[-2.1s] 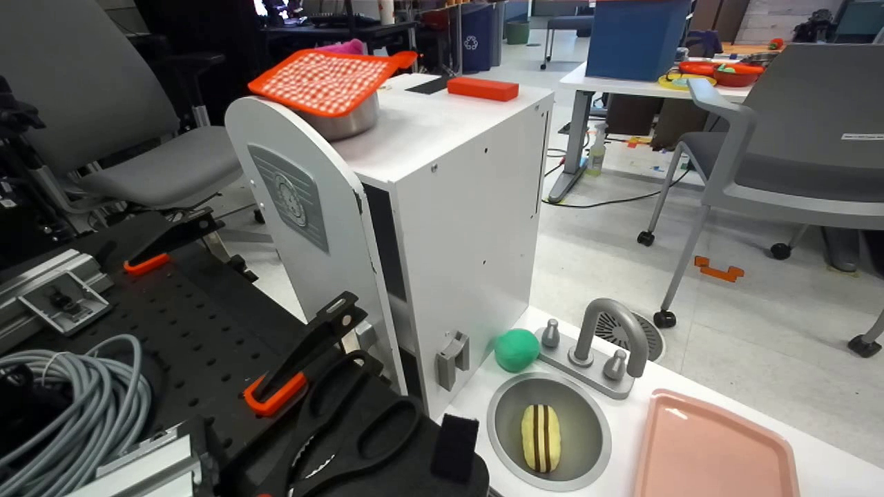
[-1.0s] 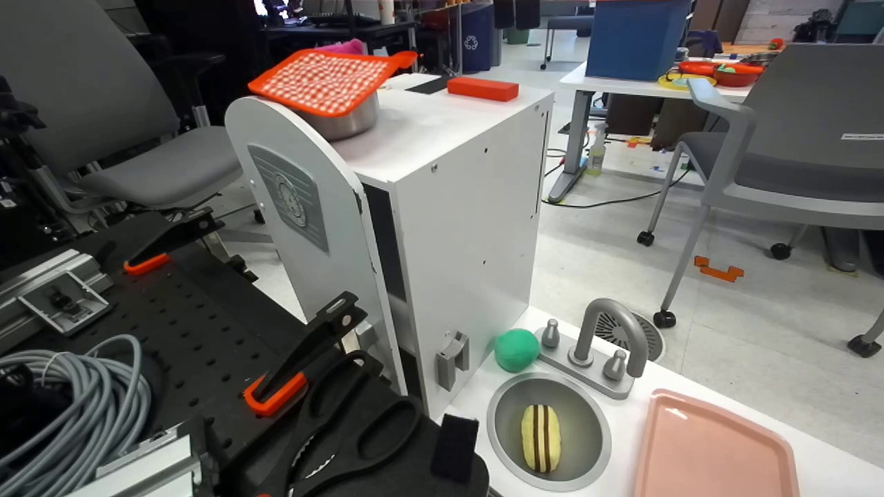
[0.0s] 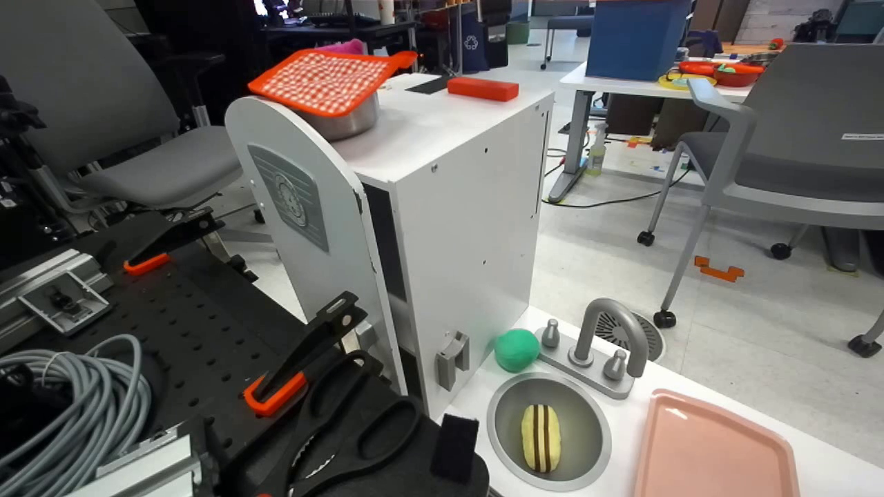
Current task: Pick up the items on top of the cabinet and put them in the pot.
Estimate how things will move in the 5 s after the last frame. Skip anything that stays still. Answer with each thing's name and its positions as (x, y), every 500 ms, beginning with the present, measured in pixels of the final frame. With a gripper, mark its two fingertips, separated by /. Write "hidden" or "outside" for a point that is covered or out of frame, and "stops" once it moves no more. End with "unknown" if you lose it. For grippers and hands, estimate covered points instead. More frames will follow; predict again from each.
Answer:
red rectangular block: (482, 88) (482, 88) (482, 88) (482, 88) (468, 93) (466, 94) (454, 76) (443, 58) hidden hidden (312, 0)
gripper: (498, 67)/(494, 60) (494, 77)/(495, 66) (492, 93)/(493, 81) (492, 99)/(494, 87) (497, 101)/(498, 95) (497, 100)/(498, 95) (495, 90)/(495, 86) (469, 31)/(462, 31) outside outside outside

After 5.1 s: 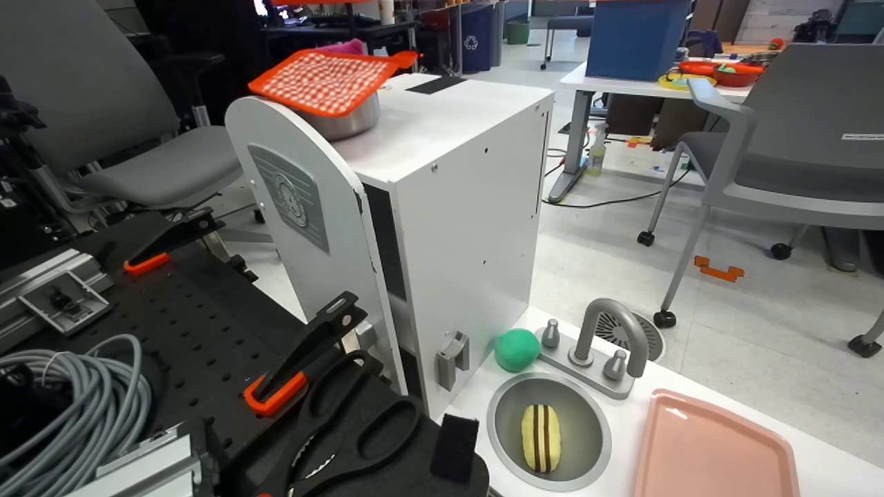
red rectangular block: (312, 0) (321, 1) (350, 45) (353, 53) stops
gripper: outside outside outside/(359, 2) outside outside outside outside outside outside stops

